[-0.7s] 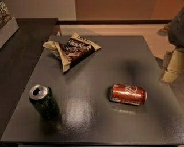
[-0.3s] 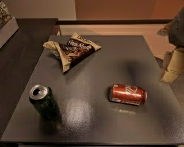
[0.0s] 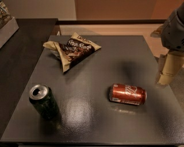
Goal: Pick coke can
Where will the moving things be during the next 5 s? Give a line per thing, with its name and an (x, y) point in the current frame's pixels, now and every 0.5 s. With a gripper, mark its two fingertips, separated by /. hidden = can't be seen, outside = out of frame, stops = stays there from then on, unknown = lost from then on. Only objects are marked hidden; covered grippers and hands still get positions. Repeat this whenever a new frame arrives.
red coke can: (128, 94) (128, 94) (128, 94) (128, 94) (128, 94) (128, 94) (128, 95) (129, 94) (130, 85) (130, 70) (130, 54)
robot gripper: (152, 35)/(160, 86) (142, 43)/(154, 95) (136, 52)/(148, 103) (131, 61)/(143, 112) (129, 70)/(139, 119) (128, 77)/(135, 119) (128, 86)/(130, 110) (129, 84)/(131, 105) (129, 75)/(131, 95) (129, 59)/(132, 81) (129, 41)/(132, 66)

